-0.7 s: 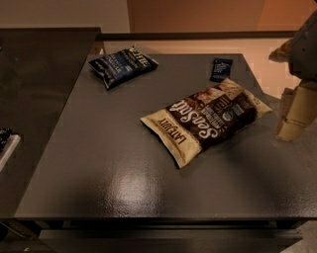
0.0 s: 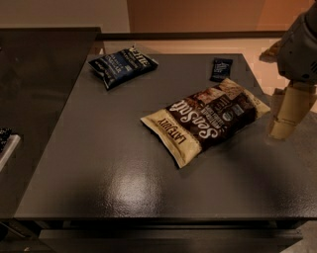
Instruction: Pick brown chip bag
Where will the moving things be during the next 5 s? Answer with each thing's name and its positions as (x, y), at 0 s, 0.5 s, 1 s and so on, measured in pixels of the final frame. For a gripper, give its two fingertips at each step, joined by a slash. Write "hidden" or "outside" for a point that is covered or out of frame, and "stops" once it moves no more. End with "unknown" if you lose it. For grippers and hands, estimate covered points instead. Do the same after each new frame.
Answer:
brown chip bag: (204, 120) (204, 120) (204, 120) (204, 120) (204, 120) (204, 120) (204, 120) (204, 118) (203, 113) (202, 106) (202, 96)
robot gripper: (273, 143)/(260, 58) (260, 137)/(243, 59) (254, 135)/(232, 61) (251, 135)/(224, 65) (249, 136)/(219, 72) (247, 139)/(216, 76) (239, 133)/(214, 85) (228, 124)/(212, 91) (221, 116)/(212, 92) (220, 103)/(213, 85) (220, 90)/(214, 73)

